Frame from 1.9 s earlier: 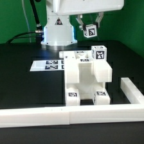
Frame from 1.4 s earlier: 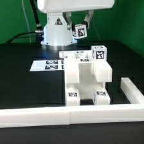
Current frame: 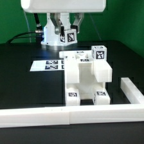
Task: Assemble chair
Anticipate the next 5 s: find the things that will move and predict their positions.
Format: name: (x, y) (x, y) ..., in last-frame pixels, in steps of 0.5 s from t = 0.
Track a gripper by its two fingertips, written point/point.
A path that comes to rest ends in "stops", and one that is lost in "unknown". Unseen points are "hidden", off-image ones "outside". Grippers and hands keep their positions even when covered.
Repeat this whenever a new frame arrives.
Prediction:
white cube nut with markers: (68, 36) (68, 43) (69, 48) (70, 49) (70, 49) (70, 49) (71, 49) (70, 49) (72, 48) (71, 50) (71, 52)
gripper: (62, 34)/(72, 33) (61, 40)/(72, 40) (63, 46)/(73, 45) (64, 47)/(74, 46) (63, 46)/(73, 45) (64, 45)/(74, 44) (65, 46)/(75, 46) (64, 46)/(74, 46) (66, 45)/(76, 45) (65, 46)/(75, 45) (66, 50)/(76, 49)

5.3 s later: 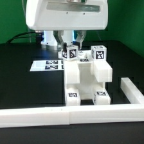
white chair assembly: (86, 76) (86, 76) (86, 76) (86, 76) (86, 76) (87, 76) (88, 76) stops
gripper: (64, 50)/(74, 49) (64, 50)/(74, 49) (64, 50)/(74, 49) (64, 50)/(75, 49) (63, 49)/(76, 50) (64, 49)/(76, 50) (67, 49)/(77, 50) (64, 49)/(81, 52) (58, 50)/(85, 52) (57, 51)/(85, 51) (58, 52)/(83, 50)

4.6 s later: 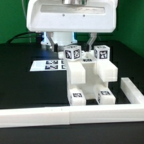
white cube nut with markers: (72, 53) (72, 53) (72, 53) (72, 53) (71, 54) (72, 53) (73, 53) (75, 53) (78, 53) (81, 53) (81, 53)
white chair assembly: (89, 76) (89, 76) (88, 76) (88, 76) (88, 76) (89, 76) (90, 76) (92, 76) (94, 75) (96, 75) (96, 75)
gripper: (57, 51)/(84, 51) (60, 52)/(81, 51) (65, 51)/(76, 51) (65, 51)/(77, 51) (66, 51)/(78, 51) (68, 50)/(78, 52) (70, 50)/(79, 52) (74, 50)/(80, 52) (78, 50)/(81, 52) (82, 50)/(82, 52) (80, 49)/(84, 53)

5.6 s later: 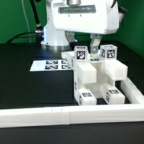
white cube nut with markers: (81, 54) (81, 54) (81, 54) (81, 54) (78, 54) (77, 54) (77, 54) (78, 54) (79, 54) (80, 54) (81, 54)
white chair assembly: (97, 75) (97, 75) (97, 75) (97, 75) (95, 76) (93, 76) (94, 76) (94, 76) (95, 76) (97, 76) (98, 76)
gripper: (75, 49)/(91, 53) (70, 50)/(95, 52) (68, 51)/(95, 51) (63, 52)/(90, 51) (70, 51)/(82, 51) (71, 51)/(83, 51) (72, 51)/(83, 52) (75, 51)/(83, 52) (78, 50)/(83, 52) (81, 50)/(83, 52) (83, 50)/(84, 52)

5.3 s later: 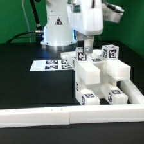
white cube nut with markers: (82, 54) (82, 55) (82, 55) (82, 55) (82, 54) (81, 55) (81, 55) (81, 55) (82, 54) (84, 54) (86, 54)
white chair assembly: (99, 76) (99, 76) (99, 76) (98, 76) (98, 76) (98, 76) (98, 76) (98, 77) (99, 77) (100, 78) (103, 77)
gripper: (81, 48)/(89, 52) (77, 48)/(94, 51) (71, 51)/(97, 52) (68, 52)/(96, 52) (73, 52)/(89, 52) (75, 52)/(87, 52) (76, 51)/(87, 52) (78, 51)/(87, 52) (81, 51)/(87, 52) (84, 51)/(87, 53) (88, 51)/(88, 53)

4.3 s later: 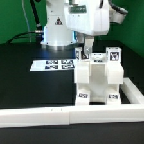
white cube nut with markers: (83, 54) (85, 54) (87, 54) (85, 54) (82, 55) (79, 55) (74, 58) stops
white chair assembly: (99, 78) (102, 77) (105, 77) (103, 77) (101, 76) (99, 76) (95, 76) stops
gripper: (82, 51)/(87, 53) (86, 51)/(87, 53) (90, 50)/(88, 53) (91, 49)/(88, 54) (85, 50)/(95, 55) (81, 51)/(99, 54) (81, 50)/(102, 52) (88, 45)/(111, 46) (94, 43)/(118, 44) (94, 44)/(116, 44) (92, 44)/(114, 45)

